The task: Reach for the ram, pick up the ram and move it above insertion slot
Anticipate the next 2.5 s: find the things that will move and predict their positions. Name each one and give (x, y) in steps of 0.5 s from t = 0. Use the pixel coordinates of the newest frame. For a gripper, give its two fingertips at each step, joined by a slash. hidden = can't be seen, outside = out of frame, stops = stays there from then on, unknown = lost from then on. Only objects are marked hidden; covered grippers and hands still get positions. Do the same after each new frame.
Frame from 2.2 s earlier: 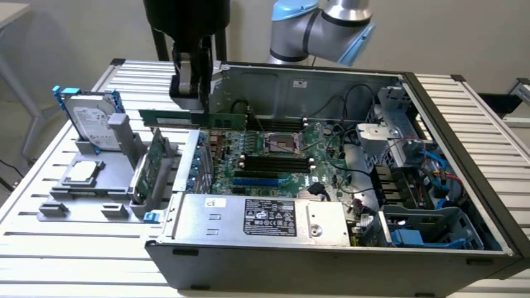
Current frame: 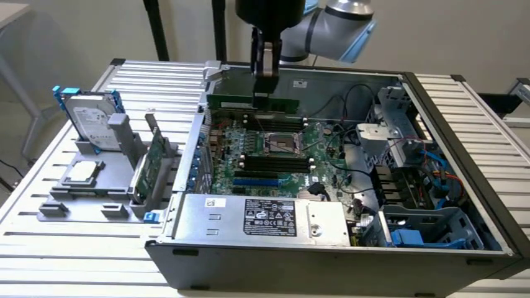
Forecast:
green RAM stick: (253, 104) (262, 104) (270, 104) (278, 104) (282, 104) (283, 104)
gripper: (256, 105)/(257, 106) (266, 102)/(266, 103) (278, 102)/(278, 104) (286, 102)/(286, 104) stops

